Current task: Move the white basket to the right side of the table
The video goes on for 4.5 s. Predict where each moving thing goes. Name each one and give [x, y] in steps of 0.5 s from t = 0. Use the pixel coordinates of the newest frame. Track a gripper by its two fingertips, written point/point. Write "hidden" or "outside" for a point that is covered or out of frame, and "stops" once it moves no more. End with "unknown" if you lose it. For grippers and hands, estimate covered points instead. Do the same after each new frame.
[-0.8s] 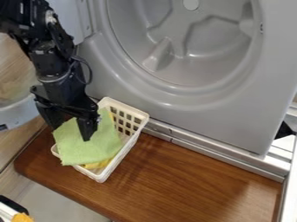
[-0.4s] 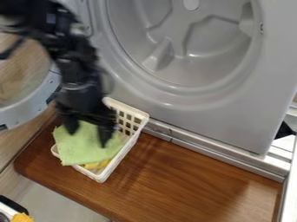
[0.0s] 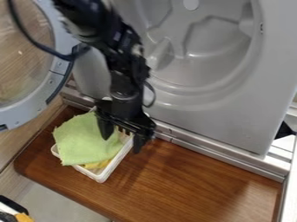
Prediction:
white plastic basket: [101, 140] [101, 140] [101, 140] [95, 136] [102, 142] [140, 154] [189, 174] [209, 186] [214, 185] [218, 184]
green cloth: [87, 139] [87, 139] [87, 139] [83, 136] [88, 137] [128, 146] [181, 171] [200, 189] [204, 189] [207, 189]
yellow cloth: [97, 146] [97, 146] [97, 146] [92, 144] [98, 147] [138, 159] [191, 184] [209, 199] [212, 197] [214, 196]
black robot gripper: [105, 140]/[136, 153] [110, 143]/[138, 157] [112, 147]/[131, 156] [113, 144]/[122, 150] [121, 142]/[128, 149] [163, 150]/[172, 158] [217, 175]/[230, 182] [234, 192]/[250, 200] [237, 194]/[254, 205] [239, 195]/[257, 208]

